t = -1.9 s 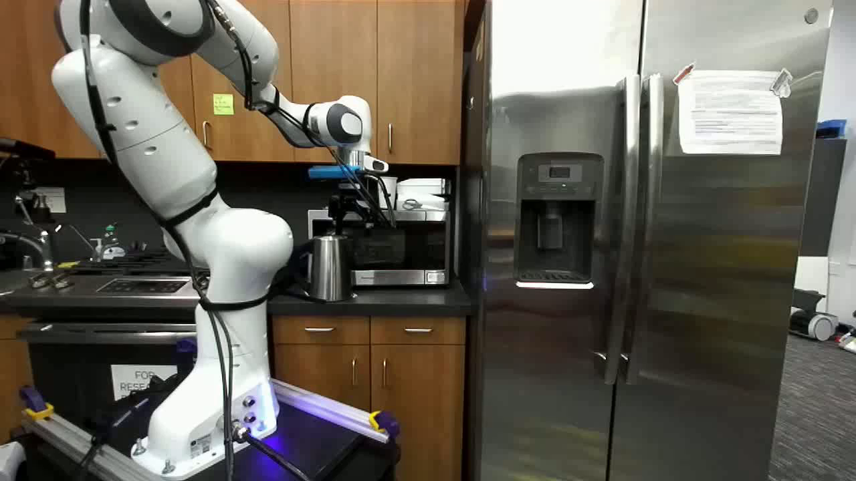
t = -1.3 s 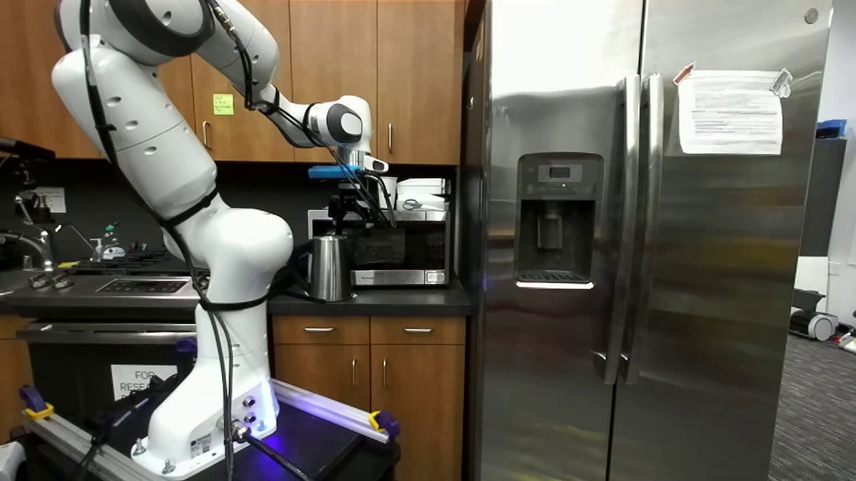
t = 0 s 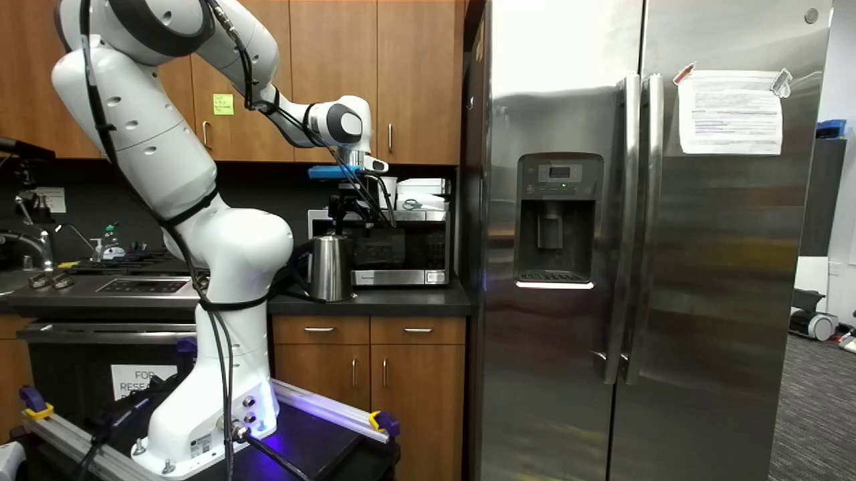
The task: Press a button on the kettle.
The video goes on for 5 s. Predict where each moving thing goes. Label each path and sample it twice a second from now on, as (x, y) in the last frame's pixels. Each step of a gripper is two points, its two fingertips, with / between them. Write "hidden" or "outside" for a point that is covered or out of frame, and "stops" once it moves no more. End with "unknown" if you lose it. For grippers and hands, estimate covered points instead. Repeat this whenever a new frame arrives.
gripper: (366, 237)/(341, 234) (366, 237)/(341, 234) (365, 238)/(340, 236) (347, 258)/(319, 256) (332, 265)/(302, 261) (316, 265)/(303, 264) (312, 255)/(312, 255) (311, 246)/(310, 246) (308, 230)/(308, 230) (323, 220)/(323, 220) (333, 214)/(333, 214)

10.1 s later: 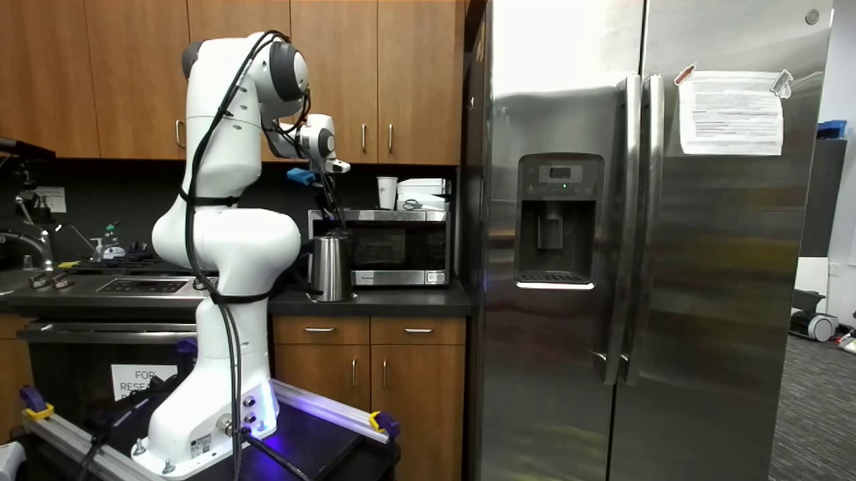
gripper: (327, 222)/(327, 222) (317, 226)/(317, 226) (315, 230)/(315, 230) (315, 231)/(315, 231) (310, 232)/(310, 231) (304, 232)/(304, 232) (303, 237)/(303, 237) (301, 240)/(301, 240) stops

